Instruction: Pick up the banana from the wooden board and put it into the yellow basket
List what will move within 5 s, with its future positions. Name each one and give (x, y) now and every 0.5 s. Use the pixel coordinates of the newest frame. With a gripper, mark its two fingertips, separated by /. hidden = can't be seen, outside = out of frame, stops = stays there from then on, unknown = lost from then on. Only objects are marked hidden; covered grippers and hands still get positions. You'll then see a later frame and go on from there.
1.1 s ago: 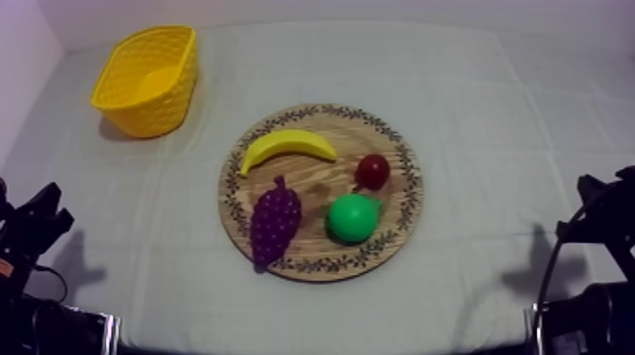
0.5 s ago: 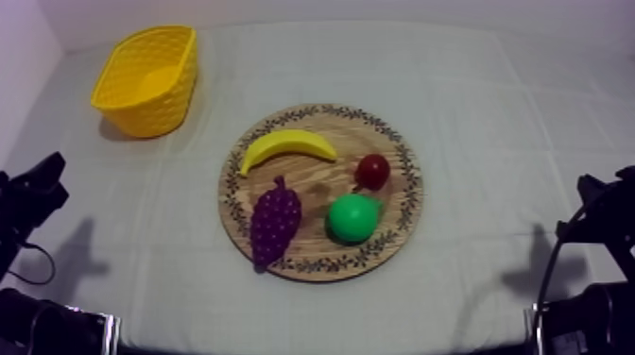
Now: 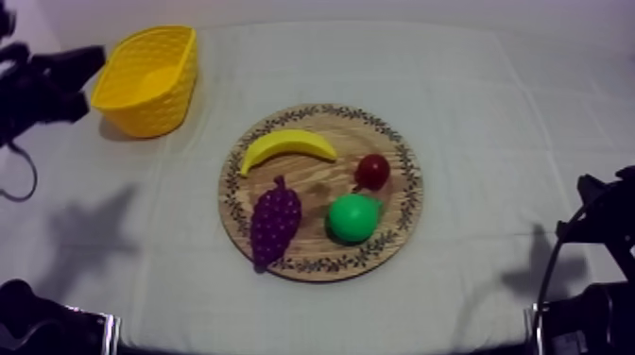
yellow banana: (288, 146) (288, 146) (288, 146) (288, 146) (288, 146) (288, 146) (288, 146) (293, 139) (257, 21) (175, 28) (143, 41)
robot's left gripper: (106, 58)/(106, 58) (240, 28)/(240, 28) (263, 100)/(264, 101) (245, 98)/(264, 133) (253, 116)/(270, 151) (266, 127)/(280, 159) (274, 130)/(286, 157) (277, 132)/(287, 151) (236, 24)/(251, 40) (137, 22)/(154, 29) (128, 70)/(145, 73)

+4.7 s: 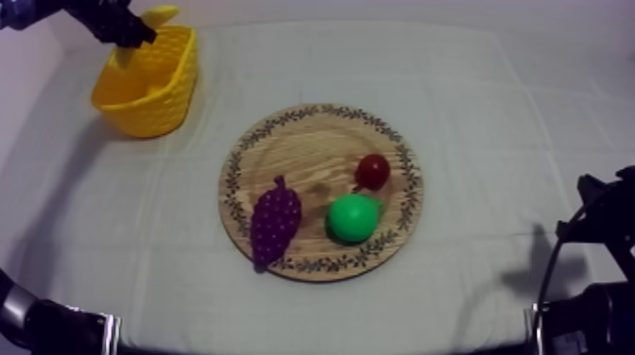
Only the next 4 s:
yellow banana: (143, 31) (143, 48) (142, 66) (142, 83) (145, 86) stops
robot's left gripper: (128, 43)/(145, 49) (133, 78)/(150, 81) (134, 77)/(154, 82) (140, 74)/(150, 77) (113, 91)/(113, 91) (78, 179)/(78, 179) (65, 201)/(65, 201) (63, 191)/(64, 191) (64, 191)/(64, 191)

